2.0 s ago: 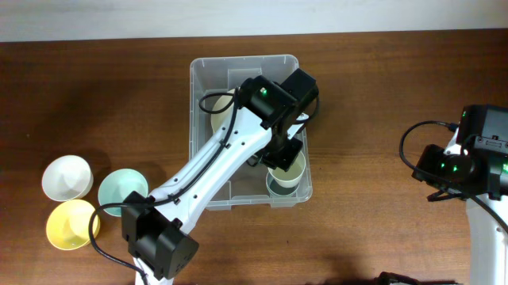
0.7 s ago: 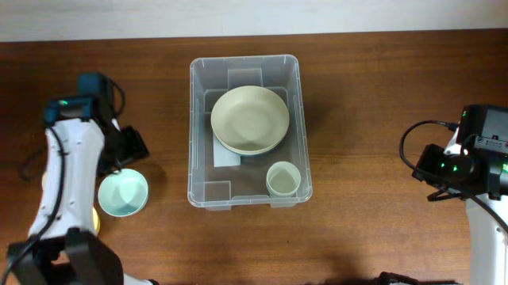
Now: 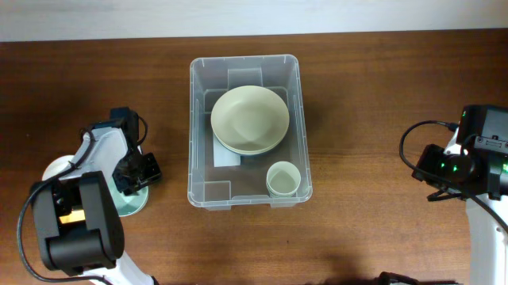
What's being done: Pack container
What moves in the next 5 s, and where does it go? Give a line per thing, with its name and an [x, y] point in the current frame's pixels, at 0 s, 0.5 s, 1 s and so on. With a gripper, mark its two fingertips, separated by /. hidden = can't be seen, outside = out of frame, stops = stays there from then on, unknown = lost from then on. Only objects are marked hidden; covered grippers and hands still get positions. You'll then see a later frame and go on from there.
small teal bowl: [123, 192] [122, 167] [192, 143] [223, 166] [226, 176] [226, 176] [226, 176] [226, 176] [226, 176] [226, 176] hidden
small white bowl: [67, 178] [67, 178] [67, 178] [67, 178] [67, 178] [67, 175] [67, 166] [84, 160] [169, 163] [221, 167] [223, 170]
small yellow bowl: [73, 224] [73, 224] [73, 224] [73, 224] [73, 224] hidden hidden [77, 252] stops
robot's left gripper: [140, 193]/[154, 187] [146, 159]/[146, 159] [238, 142]/[238, 142] [244, 171]/[245, 172] [220, 157]/[235, 160] [54, 136]/[84, 118] [81, 181]/[100, 167] [95, 133]/[95, 133] [218, 125]/[218, 125] [242, 174]/[242, 174] [208, 158]/[232, 158]

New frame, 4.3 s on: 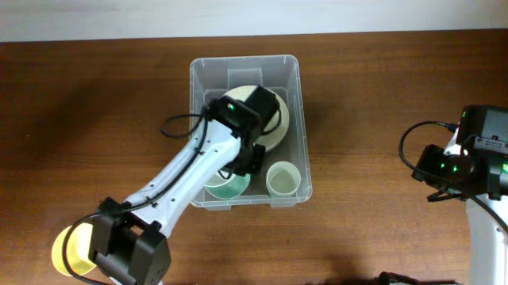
small white bowl: [220, 165] [222, 169] [224, 172] [226, 175] [226, 175] [226, 175] [226, 175] [224, 176] [222, 177] hidden hidden
small yellow bowl: [78, 250] [79, 249] [79, 249] [80, 248] [81, 248] [91, 207] [164, 152] [209, 148] [216, 160] [223, 175] [221, 174]
robot's left gripper: [238, 168]/[238, 168] [231, 171]/[252, 176] [71, 189]/[99, 158] [67, 248]/[76, 208] [91, 245]/[96, 230] [101, 202]/[101, 202] [185, 109]/[185, 109] [234, 162]/[234, 162] [234, 168]/[234, 168] [212, 163]/[248, 173] [103, 134]/[146, 111]
robot's right gripper: [420, 167]/[444, 178] [420, 167]/[443, 178] [420, 167]/[443, 178] [419, 167]/[442, 178] [419, 167]/[442, 177] [419, 167]/[442, 177] [419, 166]/[442, 177] [419, 166]/[442, 177] [419, 166]/[442, 177] [419, 166]/[442, 177] [361, 116]/[361, 116]

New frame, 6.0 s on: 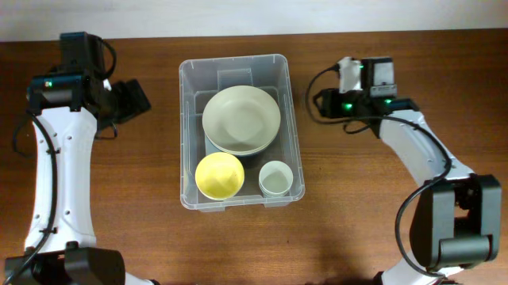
robot's left gripper: [102, 126]/[143, 106] [94, 96]/[140, 89] [92, 130]/[144, 126] [116, 211]/[162, 205] [118, 223]/[164, 217] [118, 223]/[164, 217] [118, 223]/[164, 217] [118, 223]/[164, 217] [118, 223]/[164, 217] [126, 198]/[169, 193] [125, 180]/[170, 180]
robot's right gripper: [314, 100]/[333, 98] [361, 111]/[398, 117] [392, 143]/[436, 156] [395, 178]/[441, 191] [394, 179]/[440, 192] [368, 176]/[413, 174] [360, 169]/[405, 164] [355, 175]/[397, 170] stops

